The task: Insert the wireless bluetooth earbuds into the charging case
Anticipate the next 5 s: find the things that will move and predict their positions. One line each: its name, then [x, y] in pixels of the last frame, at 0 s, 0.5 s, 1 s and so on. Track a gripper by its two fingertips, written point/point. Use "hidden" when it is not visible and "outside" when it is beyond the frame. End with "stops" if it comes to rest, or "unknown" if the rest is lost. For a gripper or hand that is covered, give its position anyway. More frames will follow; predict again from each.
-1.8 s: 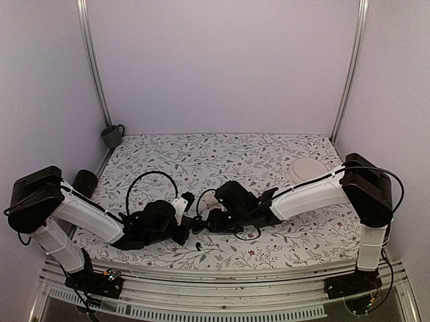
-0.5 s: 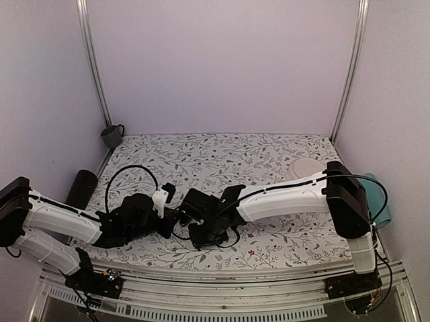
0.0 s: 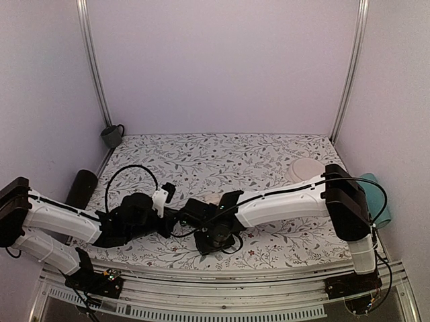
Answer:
black charging case: [183, 216] [183, 214] [183, 213] [183, 213] [183, 213] [181, 214] [176, 215] [174, 215] [173, 215] [176, 214] [178, 214]
robot's left gripper: [179, 213]/[181, 214] [177, 211]/[179, 212] [177, 211]/[179, 212] [177, 210]/[179, 211] [177, 210]/[179, 211] [175, 211]/[177, 212] [170, 210]/[173, 211] [169, 210]/[171, 211] [168, 209]/[170, 210] [168, 210]/[170, 211] [171, 211]/[174, 212]
robot's right gripper: [204, 249]/[216, 246] [202, 250]/[218, 245] [197, 252]/[216, 245] [215, 244]/[234, 238] [208, 245]/[222, 241] [194, 241]/[204, 239] [194, 242]/[202, 241] [196, 243]/[203, 242] [196, 244]/[203, 242] [196, 243]/[202, 242] [206, 237]/[210, 237]

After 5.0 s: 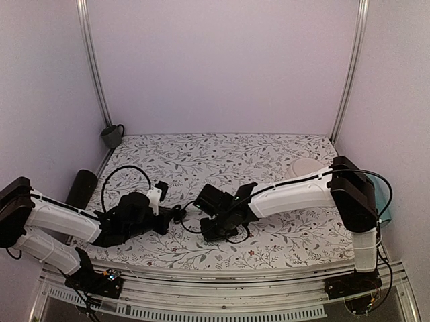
black charging case: [179, 214] [187, 209] [196, 208] [197, 206] stops
black wireless earbud: hidden [203, 206] [193, 195] [194, 198] [196, 196] [197, 194] [197, 194] [197, 196] stops
robot's left gripper: [172, 211]/[174, 212] [180, 206]/[182, 207] [189, 204]/[191, 206] [191, 202]/[192, 204] [192, 202]/[194, 204] [192, 202]/[194, 204] [194, 200]/[195, 201] [194, 199]/[196, 201] [194, 200]/[196, 201] [193, 198]/[194, 200] [191, 198]/[193, 199]
robot's right gripper: [207, 236]/[211, 236] [204, 206]/[206, 207] [192, 193]/[195, 194] [196, 197]/[198, 197] [198, 195]/[200, 196] [198, 192]/[200, 192] [198, 191]/[200, 192] [200, 195]/[202, 195] stops

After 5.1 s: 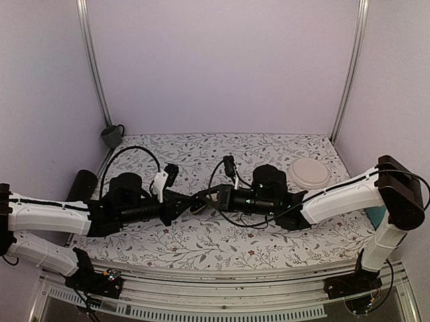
robot's right gripper: [200, 194]/[202, 195] [200, 196]/[202, 196] [201, 196]/[203, 196] [201, 197]/[204, 197] [202, 197]/[204, 198] [204, 200]/[207, 201] [203, 201]/[207, 202] [202, 203]/[209, 204] [204, 198]/[213, 200] [216, 196]/[221, 196] [212, 196]/[217, 197]

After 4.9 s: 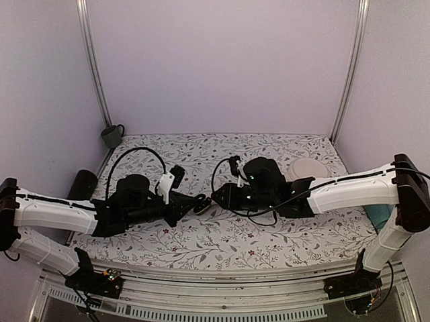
black wireless earbud: [200, 198] [200, 197] [201, 197] [201, 197] [202, 198] [202, 197] [202, 198] [202, 197] [203, 198] [205, 199] [209, 198]
robot's left gripper: [195, 201]/[197, 202] [196, 200]/[198, 201] [196, 199]/[198, 200] [196, 199]/[198, 200] [196, 200]/[198, 202] [196, 200]/[198, 201] [197, 200]/[198, 202] [197, 200]/[199, 201] [198, 200]/[200, 202] [198, 200]/[200, 202] [204, 201]/[206, 202]
robot's right gripper: [212, 196]/[217, 197] [212, 200]/[216, 200] [214, 203]/[219, 203] [213, 197]/[219, 197] [211, 199]/[217, 198] [210, 204]/[217, 204] [219, 196]/[225, 197] [214, 197]/[220, 197] [213, 201]/[219, 201] [213, 201]/[220, 200] [219, 201]/[226, 200]

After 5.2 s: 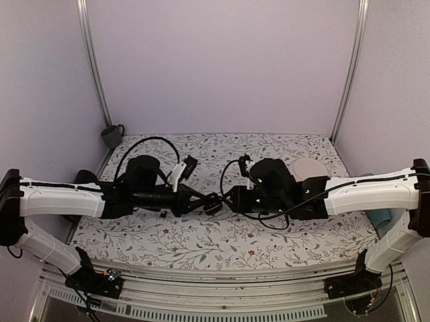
black charging case: [212, 204] [212, 202] [212, 201] [212, 202] [208, 202] [208, 209] [210, 215] stops
black wireless earbud: [212, 198] [212, 196] [212, 195] [212, 196] [208, 197] [208, 203] [210, 210] hidden hidden hidden hidden
robot's left gripper: [206, 199]/[207, 200] [207, 196]/[208, 197] [206, 196]/[207, 197] [206, 196]/[207, 197] [203, 197]/[204, 198] [202, 203]/[203, 205] [206, 210]/[208, 212] [207, 210]/[209, 212] [207, 211]/[209, 213] stops
robot's right gripper: [223, 197]/[230, 198] [222, 193]/[228, 194] [224, 190]/[230, 191] [220, 195]/[226, 196] [221, 198]/[229, 198] [213, 198]/[226, 195] [216, 213]/[225, 210] [217, 218]/[225, 215] [216, 215]/[221, 214] [217, 217]/[222, 216] [218, 218]/[221, 217]

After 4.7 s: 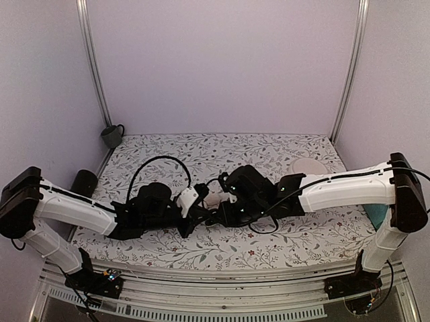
black charging case: [212, 217] [212, 217] [212, 217] [212, 217] [213, 217] [213, 216] [213, 216] [216, 214] [219, 215] [223, 215] [224, 213]
black wireless earbud: hidden hidden hidden hidden [213, 212] [213, 211] [213, 211] hidden hidden [222, 210] [224, 209]
robot's left gripper: [208, 213]/[210, 215] [207, 212]/[209, 214] [207, 214]/[209, 215] [207, 213]/[209, 215] [208, 214]/[210, 215] [208, 213]/[210, 214] [209, 213]/[211, 214] [212, 211]/[214, 212] [214, 212]/[216, 214] [217, 211]/[219, 213] [217, 209]/[219, 211]
robot's right gripper: [216, 218]/[222, 217] [216, 216]/[220, 216] [217, 215]/[221, 216] [214, 217]/[221, 219] [217, 218]/[220, 219] [217, 217]/[221, 218] [217, 217]/[220, 219] [212, 216]/[218, 220] [219, 210]/[227, 213] [231, 209]/[235, 209] [234, 212]/[237, 212]

